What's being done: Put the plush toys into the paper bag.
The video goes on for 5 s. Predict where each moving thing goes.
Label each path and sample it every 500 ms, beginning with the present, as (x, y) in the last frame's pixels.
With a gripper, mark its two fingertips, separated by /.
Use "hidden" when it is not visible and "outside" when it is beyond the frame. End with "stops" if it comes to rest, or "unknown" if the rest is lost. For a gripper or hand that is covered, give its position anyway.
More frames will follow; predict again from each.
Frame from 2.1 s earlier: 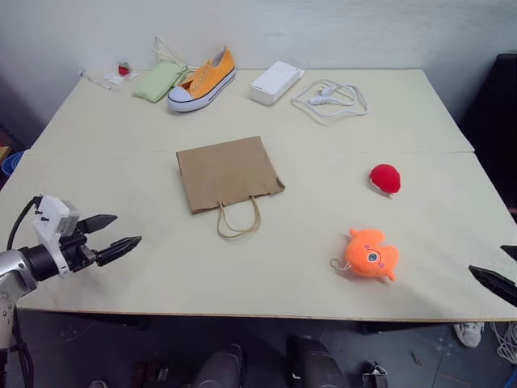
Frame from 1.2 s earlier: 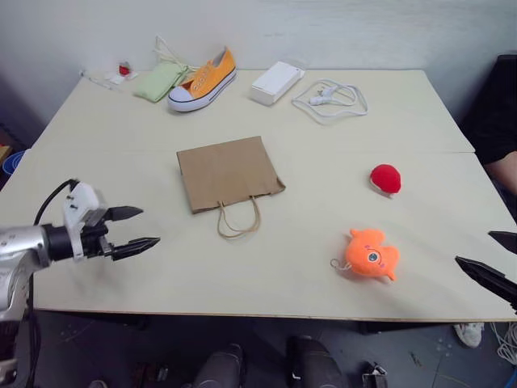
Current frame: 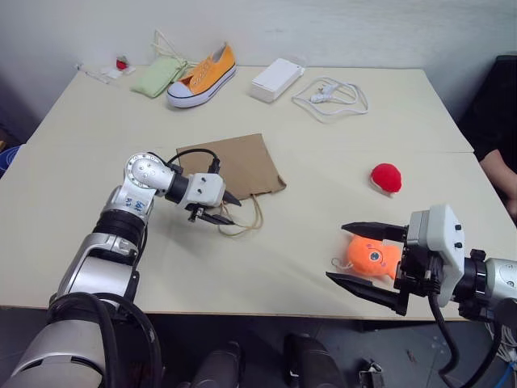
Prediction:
brown paper bag: (229, 175) (239, 182) (253, 191) (253, 197) (245, 205) (236, 210) (239, 204) (243, 204) (247, 204) (250, 203) (253, 203)
orange plush fish: (371, 254) (371, 254) (371, 254) (366, 251) (361, 248) (359, 247) (359, 247) (359, 247) (362, 247) (366, 248) (371, 247)
red plush mushroom: (385, 179) (385, 179) (385, 179) (380, 176) (374, 173) (371, 171) (371, 171) (371, 171) (374, 173) (378, 175) (382, 176)
left gripper: (242, 205)/(234, 223) (261, 199)/(260, 204) (284, 173)/(284, 176) (284, 162)/(284, 166) (287, 161)/(287, 164) (290, 160)/(290, 164) (282, 142)/(282, 145) (275, 136)/(275, 139) (272, 144)/(272, 147) (274, 151)/(274, 154) (275, 157)/(275, 160)
right gripper: (341, 227)/(326, 273) (325, 209)/(312, 242) (297, 200)/(290, 210) (262, 209)/(260, 212) (243, 213)/(241, 220) (233, 211)/(230, 223) (229, 203)/(227, 218) (233, 205)/(232, 216) (271, 216)/(264, 227) (327, 231)/(313, 246) (375, 243)/(355, 260)

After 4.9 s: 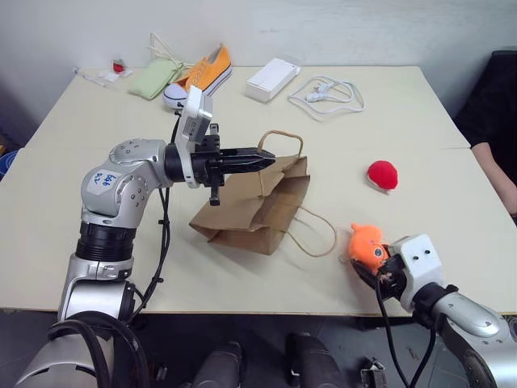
brown paper bag: (253, 203) (248, 201) (241, 198) (234, 195) (236, 192) (238, 187) (237, 185) (234, 186) (232, 188) stops
orange plush fish: (369, 248) (337, 233) (294, 215) (252, 196) (256, 190) (253, 190) (248, 192) stops
red plush mushroom: (382, 176) (379, 175) (375, 173) (371, 171) (369, 169) (367, 167) (355, 160) (250, 169) (247, 169) stops
left gripper: (275, 157)/(275, 160) (275, 155)/(275, 158) (275, 152)/(275, 155) (275, 150)/(275, 153) (264, 137)/(265, 140) (253, 121)/(254, 125) (242, 112)/(243, 115) (251, 116)/(252, 120) stops
right gripper: (372, 242)/(351, 261) (338, 227)/(322, 244) (291, 207)/(280, 224) (245, 188)/(238, 204) (286, 176)/(277, 192) (331, 168)/(322, 180) (359, 158)/(351, 167) (252, 164)/(245, 175) (288, 171)/(272, 183) (330, 188)/(308, 194) (297, 203)/(295, 205)

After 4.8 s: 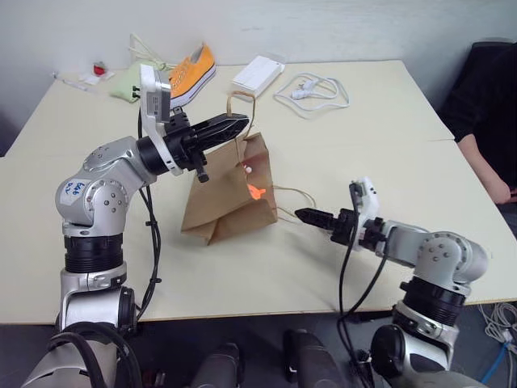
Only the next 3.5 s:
brown paper bag: (230, 189) (230, 189) (292, 162) (294, 168) (296, 173) (289, 172) (291, 172) (297, 173)
orange plush fish: (247, 190) (247, 190) (298, 170) (298, 174) (298, 178) (290, 177) hidden hidden
red plush mushroom: (244, 170) (244, 170) (293, 154) (294, 159) (295, 163) (291, 161) hidden hidden
left gripper: (248, 118)/(249, 121) (249, 118)/(250, 121) (256, 107)/(257, 110) (251, 141)/(258, 158) (246, 176)/(260, 207) (263, 179)/(281, 208) (271, 178)/(286, 197) (278, 179)/(281, 180)
right gripper: (296, 211)/(295, 213) (297, 190)/(296, 192) (359, 104)/(357, 108) (353, 154)/(346, 162) (348, 204)/(334, 217) (301, 198)/(298, 202) (298, 197)/(297, 200) (315, 202)/(314, 205)

